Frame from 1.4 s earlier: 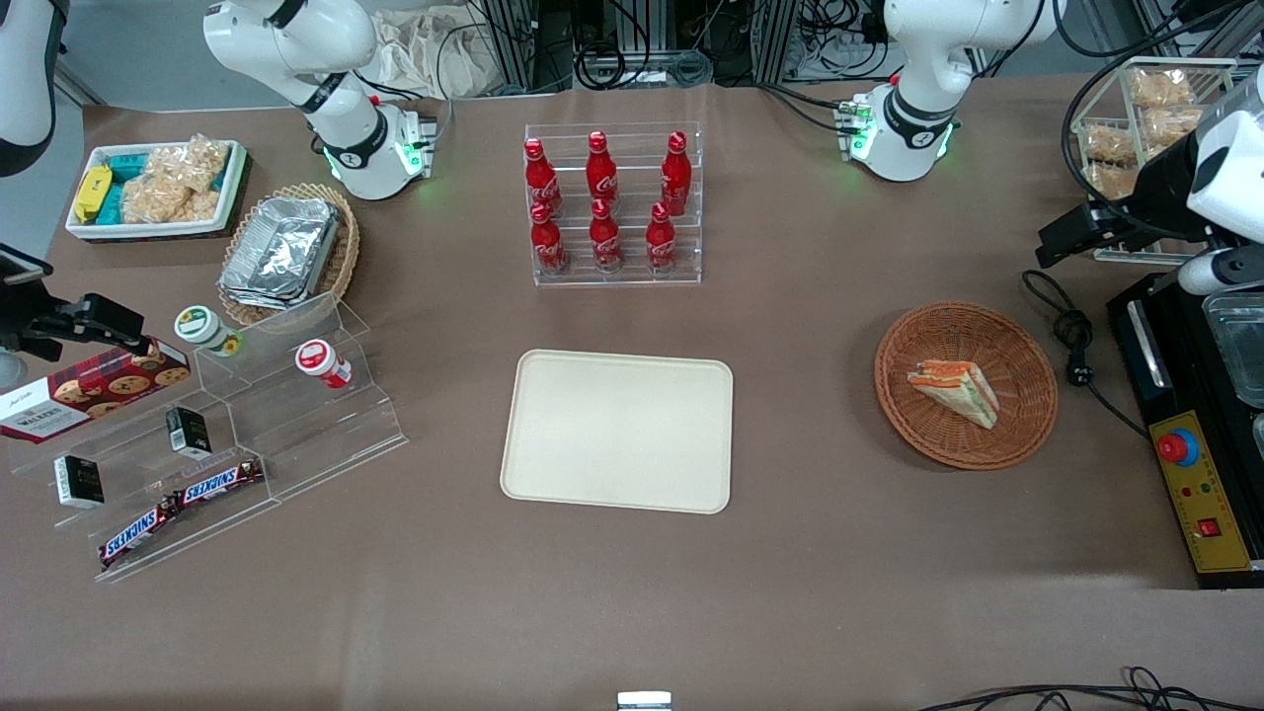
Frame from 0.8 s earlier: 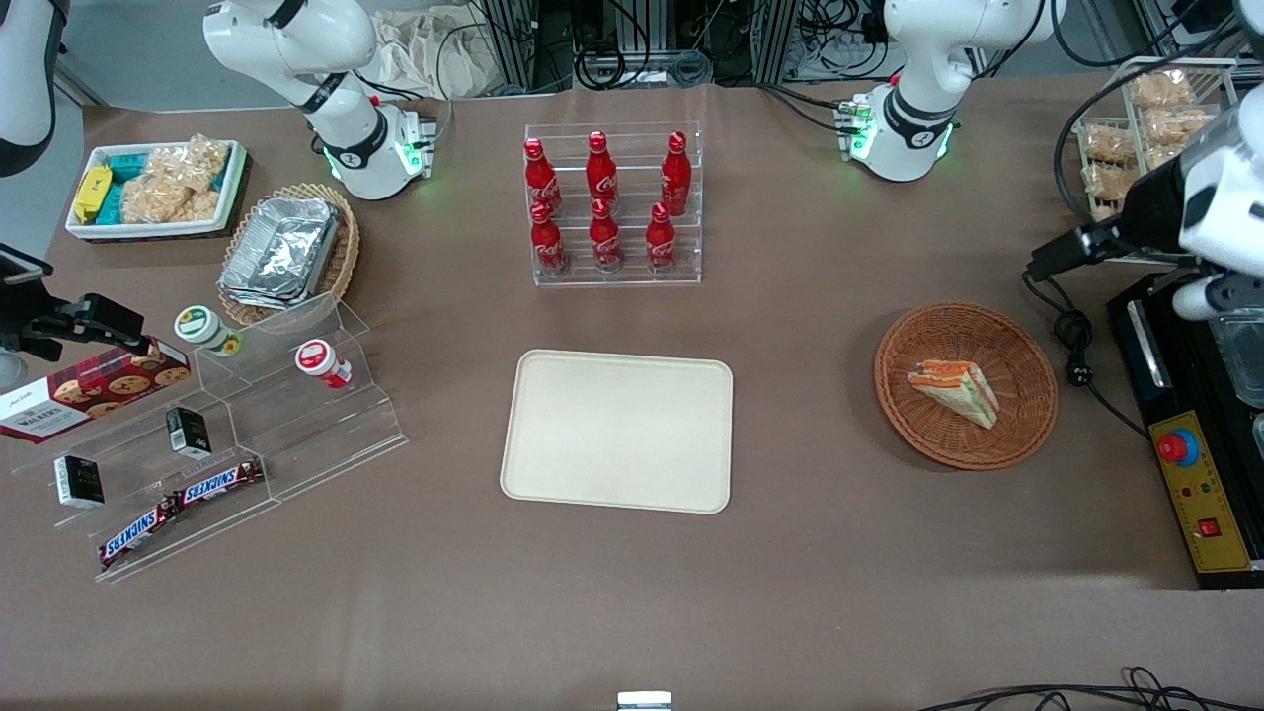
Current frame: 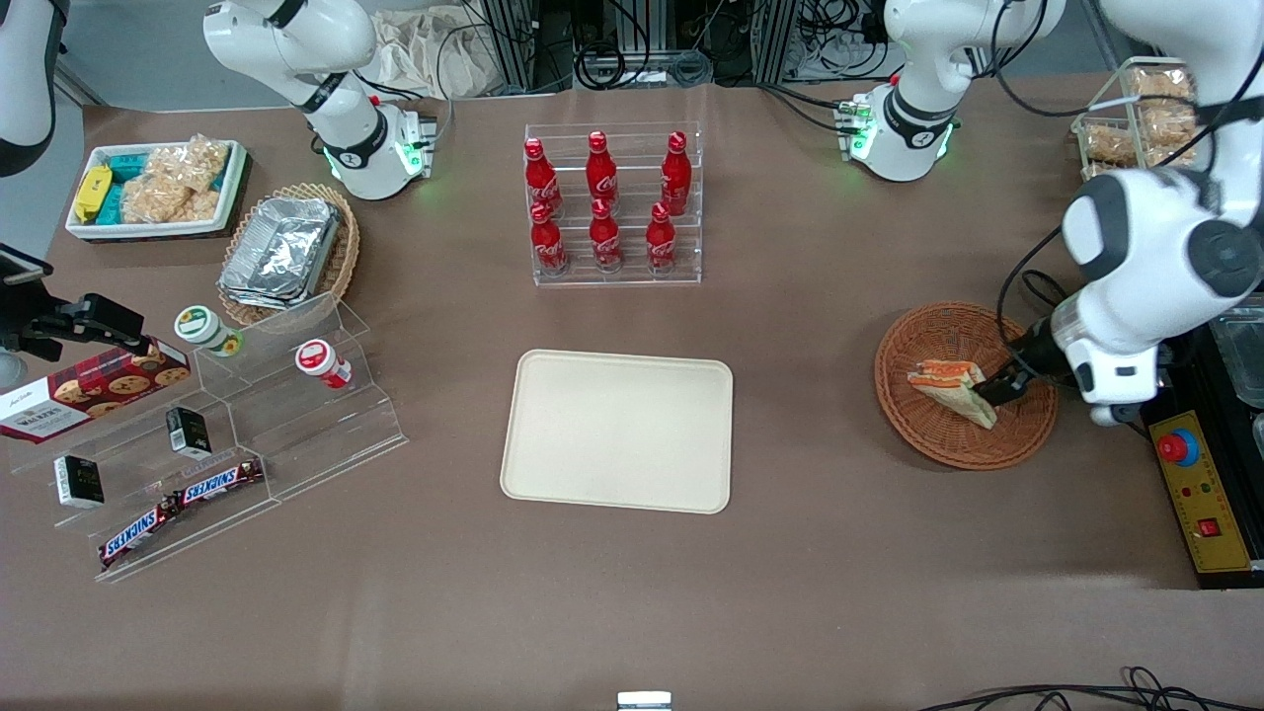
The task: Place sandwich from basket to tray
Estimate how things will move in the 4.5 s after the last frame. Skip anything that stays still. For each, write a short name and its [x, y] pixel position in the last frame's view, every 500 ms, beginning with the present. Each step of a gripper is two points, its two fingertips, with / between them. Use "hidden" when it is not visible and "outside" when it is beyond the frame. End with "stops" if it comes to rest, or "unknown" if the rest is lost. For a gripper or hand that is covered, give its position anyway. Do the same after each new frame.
triangular wrapped sandwich: [958, 389] [957, 389] [963, 385] [899, 390] [778, 402] [706, 412] [699, 420] stops
gripper: [988, 402]/[1018, 359] [954, 418]/[976, 374] [957, 409]/[968, 385] [950, 384]/[958, 373] [750, 375]/[761, 371] [689, 403]/[700, 403] [678, 415]/[706, 416] [720, 431]/[783, 421] [842, 362]/[911, 351] [1040, 275]/[1116, 267]

